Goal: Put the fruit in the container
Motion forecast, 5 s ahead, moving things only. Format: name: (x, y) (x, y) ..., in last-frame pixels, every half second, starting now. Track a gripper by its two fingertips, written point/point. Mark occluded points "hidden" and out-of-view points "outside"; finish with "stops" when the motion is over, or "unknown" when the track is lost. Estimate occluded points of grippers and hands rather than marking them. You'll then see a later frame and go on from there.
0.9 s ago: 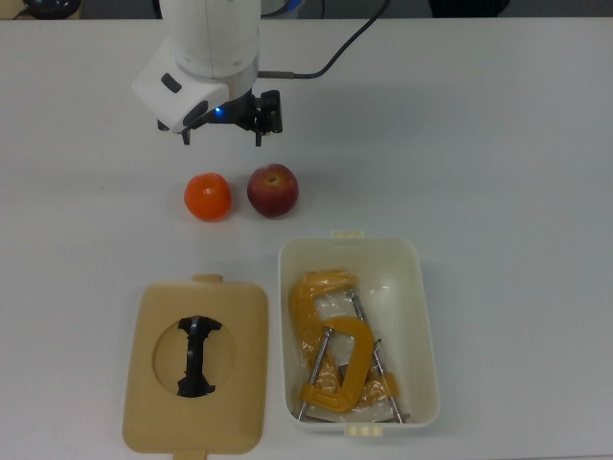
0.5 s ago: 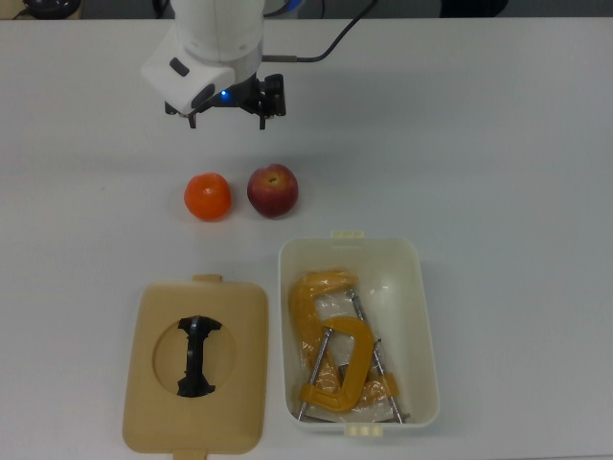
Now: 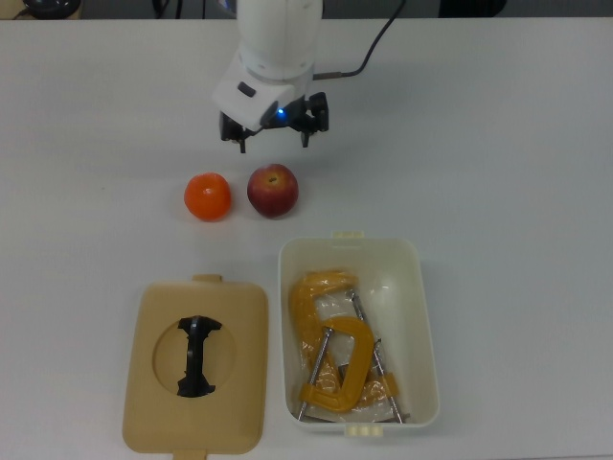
red apple: (273, 191) (274, 192) (278, 192) (276, 193) (274, 189) (285, 180) (308, 247) (314, 287) (314, 294) stops
gripper: (244, 148)/(301, 143) (260, 184)/(315, 176) (254, 191)/(308, 183) (251, 194)/(302, 187) (252, 190)/(297, 183) (258, 182)/(314, 175) (281, 253)/(341, 248) (272, 230)/(340, 226) (230, 173)/(292, 171) (182, 163)/(242, 166) (179, 178)/(235, 180)

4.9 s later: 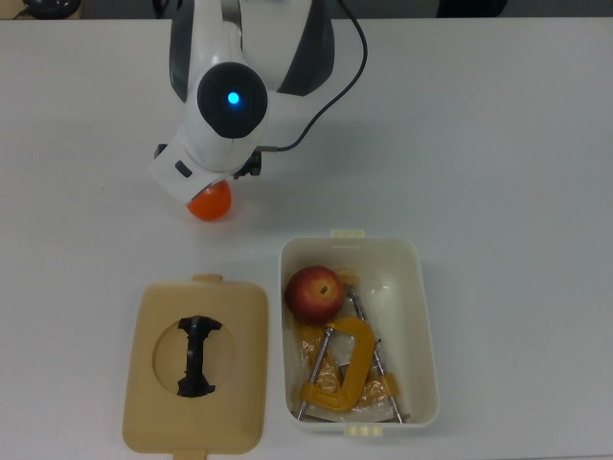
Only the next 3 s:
orange fruit: (208, 196) (207, 198) (214, 213) (263, 247) (344, 275) (381, 288) (381, 288)
gripper: (178, 172)/(234, 174) (180, 195)/(232, 196) (187, 203)/(233, 203) (222, 259)/(278, 259) (288, 259)/(359, 257) (233, 164)/(299, 161) (196, 155)/(261, 151)

